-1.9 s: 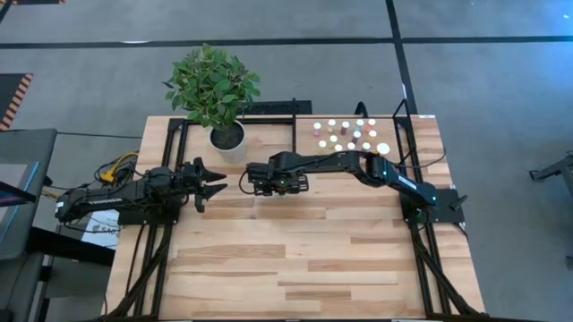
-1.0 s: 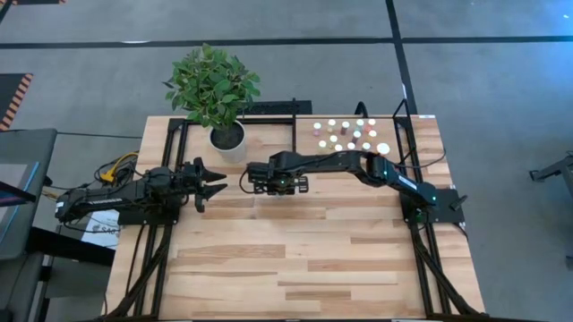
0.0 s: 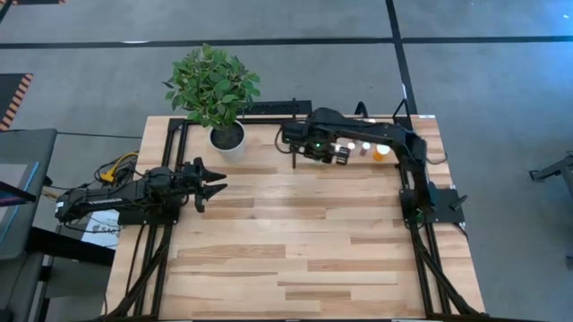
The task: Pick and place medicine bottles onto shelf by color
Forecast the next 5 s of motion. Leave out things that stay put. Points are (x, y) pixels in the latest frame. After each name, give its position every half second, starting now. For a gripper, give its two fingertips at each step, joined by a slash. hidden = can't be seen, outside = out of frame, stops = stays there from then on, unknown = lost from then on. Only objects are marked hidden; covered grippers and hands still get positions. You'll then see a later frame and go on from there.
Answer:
robot's right gripper: (315, 157)/(323, 159) (319, 153)/(324, 159) (323, 153)/(328, 158) (324, 152)/(329, 158) (320, 154)/(325, 161) (318, 150)/(323, 158) (317, 149)/(323, 158) (316, 146)/(325, 157) (324, 130)/(336, 140) (340, 135)/(346, 144) (321, 155)/(331, 156)

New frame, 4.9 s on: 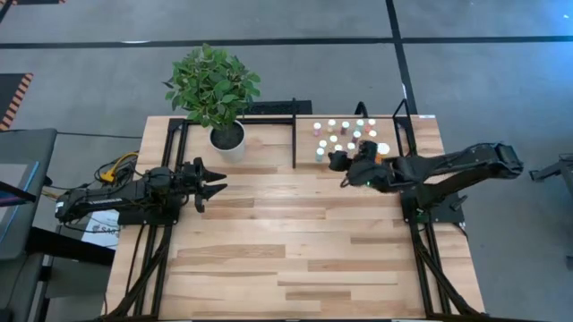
robot's right gripper: (329, 151)/(338, 155) (312, 173)/(318, 164) (328, 166)/(331, 158) (345, 167)/(346, 156) (356, 161)/(357, 151) (364, 155)/(367, 146) (365, 156)/(369, 147) (363, 160)/(367, 152) (361, 165)/(366, 157) stops

